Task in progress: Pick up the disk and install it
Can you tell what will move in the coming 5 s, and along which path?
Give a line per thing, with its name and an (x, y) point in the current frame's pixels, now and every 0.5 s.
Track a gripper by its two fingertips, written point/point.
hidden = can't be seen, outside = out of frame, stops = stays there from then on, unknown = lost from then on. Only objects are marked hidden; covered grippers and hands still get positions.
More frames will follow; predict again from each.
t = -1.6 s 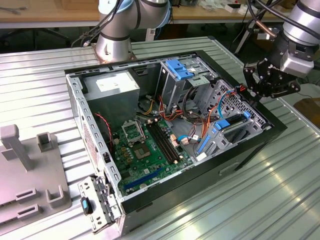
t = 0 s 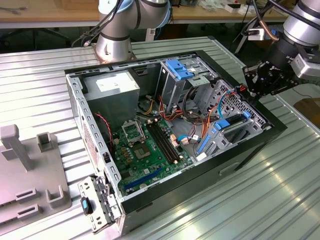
gripper: (247, 98)/(247, 98) (246, 98)/(246, 98) (246, 98)/(246, 98) (245, 98)/(246, 98) (245, 97)/(245, 97) (243, 92)/(243, 92) (242, 89)/(242, 89) (239, 87)/(244, 86) (239, 85)/(245, 84) (239, 82)/(245, 81) (238, 81)/(244, 80)

